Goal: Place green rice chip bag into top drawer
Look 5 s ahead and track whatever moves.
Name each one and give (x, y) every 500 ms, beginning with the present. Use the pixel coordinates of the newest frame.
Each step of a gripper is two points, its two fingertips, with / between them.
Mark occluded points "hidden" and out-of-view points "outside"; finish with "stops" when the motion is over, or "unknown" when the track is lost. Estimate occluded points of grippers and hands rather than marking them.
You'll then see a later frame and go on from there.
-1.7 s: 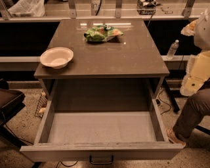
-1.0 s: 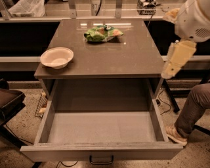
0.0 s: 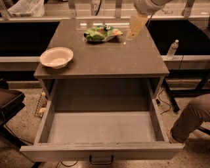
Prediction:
green rice chip bag: (103, 33) (103, 33) (103, 33) (103, 33) (103, 33) (102, 33) (101, 32) (100, 31) (99, 31) (104, 23) (118, 13)
robot gripper with yellow fingers: (129, 38)/(128, 35) (123, 38)/(122, 35) (117, 38)/(116, 34) (113, 40)/(112, 34) (111, 42)/(111, 35) (109, 42)/(109, 34) (107, 38)/(105, 30) (104, 36)/(103, 29) (102, 35)/(102, 31) (109, 26)/(108, 21) (123, 14)/(122, 9)

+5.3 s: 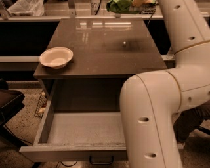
green rice chip bag: (131, 5) (141, 1) (140, 1) (137, 0) hidden hidden hidden hidden hidden hidden hidden
robot gripper with yellow fingers: (135, 6)/(134, 1) (147, 1)/(146, 0) (146, 1)/(145, 0) outside outside outside outside outside outside outside outside

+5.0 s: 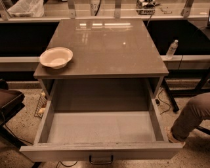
green rice chip bag: hidden hidden hidden (206, 10) (194, 55) (179, 96) (162, 111) (154, 110) (135, 107) (123, 106) (115, 105)
robot gripper with yellow fingers: outside outside outside outside outside (185, 103)/(189, 94) (167, 116)/(171, 107) (160, 115)/(164, 106) (140, 111)/(143, 104) (128, 109)/(131, 102) (120, 108)/(122, 101)

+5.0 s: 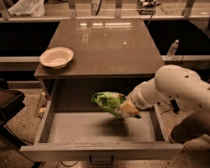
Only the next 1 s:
green rice chip bag: (115, 105) (114, 101) (113, 100)
robot gripper with yellow fingers: (120, 108)/(122, 101) (118, 104)/(121, 99) (118, 104)/(120, 98)

